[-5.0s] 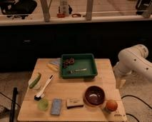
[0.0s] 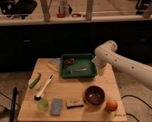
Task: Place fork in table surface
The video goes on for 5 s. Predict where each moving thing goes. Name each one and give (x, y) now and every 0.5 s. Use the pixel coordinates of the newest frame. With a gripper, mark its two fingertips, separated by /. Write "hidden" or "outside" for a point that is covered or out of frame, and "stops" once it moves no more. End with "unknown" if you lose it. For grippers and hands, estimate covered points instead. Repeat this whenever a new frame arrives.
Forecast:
robot's right gripper: (99, 75)/(91, 61) (98, 73)/(90, 61) (98, 72)/(89, 60) (97, 71)/(88, 60) (97, 70)/(87, 60) (97, 69)/(86, 60) (91, 69)/(80, 59) (85, 70)/(75, 60) (82, 72)/(73, 61) (80, 73)/(73, 62) (79, 73)/(72, 63)

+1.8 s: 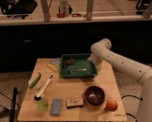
robot's right gripper: (97, 70)/(87, 60) (97, 70)/(87, 60) (95, 69)/(84, 60) (88, 69)/(77, 59) (83, 71)/(74, 61) (80, 72)/(73, 61) (79, 73)/(73, 63) (78, 74)/(72, 64) (78, 75)/(72, 66) (76, 73)/(74, 69) (75, 71)/(75, 70)

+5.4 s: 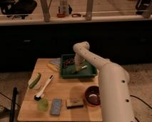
metal fork: (79, 70) (79, 69) (80, 68) (81, 67) (81, 67) (81, 68) (80, 70) (76, 75) (73, 81) (70, 85) (69, 87)
robot's right gripper: (76, 70)/(76, 69) (76, 67)/(76, 66) (76, 66)/(75, 65) (79, 66)/(78, 65) (80, 66)/(80, 65) (82, 68)/(81, 67) (80, 70)/(80, 70) (77, 74)/(76, 74) (74, 80)/(73, 80) (70, 84)/(69, 84) (69, 86)/(68, 85)

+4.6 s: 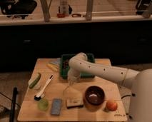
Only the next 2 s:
robot's right gripper: (70, 85)/(69, 84) (69, 86)/(68, 86) (70, 87)/(67, 85) (74, 89)/(64, 81) (75, 90)/(63, 81)

